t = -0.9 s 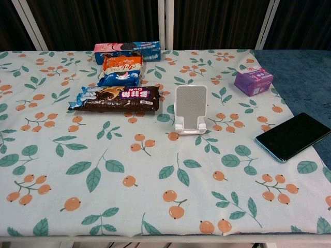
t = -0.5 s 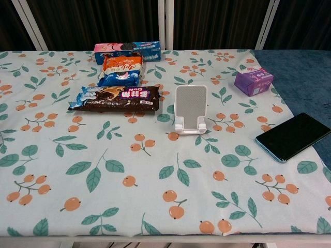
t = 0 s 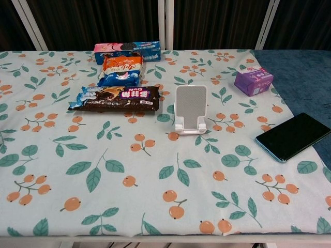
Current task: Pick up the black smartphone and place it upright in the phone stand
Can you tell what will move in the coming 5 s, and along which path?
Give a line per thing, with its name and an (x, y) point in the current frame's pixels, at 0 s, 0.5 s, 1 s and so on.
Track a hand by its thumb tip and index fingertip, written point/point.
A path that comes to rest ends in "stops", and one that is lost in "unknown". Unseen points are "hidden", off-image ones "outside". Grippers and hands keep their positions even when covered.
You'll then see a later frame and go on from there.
black smartphone: (293, 137) (293, 137) (293, 137) (293, 137) (293, 137) (293, 137) (293, 137) (293, 136) (292, 132) (292, 112) (287, 51)
five-fingered robot hand: outside (330, 129)/(314, 91) (330, 138)/(293, 99) (330, 142)/(279, 102) (323, 145)/(274, 103) (315, 144)/(273, 102) (314, 144)/(271, 103) (312, 143)/(270, 102) (312, 139)/(286, 89) (313, 120)/(296, 64) (317, 54)/(292, 13)

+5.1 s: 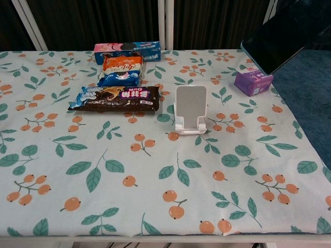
black smartphone: (285, 34) (227, 37) (212, 61) (204, 58) (196, 69) (198, 82) (193, 89) (194, 91) (195, 90) stops
five-fingered robot hand: (318, 35)/(290, 0) (253, 12)/(194, 0) (233, 23)/(158, 11) (224, 30)/(151, 19) (217, 44)/(146, 30) (219, 59)/(147, 46) (215, 68)/(144, 55) (214, 69)/(143, 57) (218, 68)/(145, 56) (228, 56)/(153, 44) (243, 8)/(175, 0)

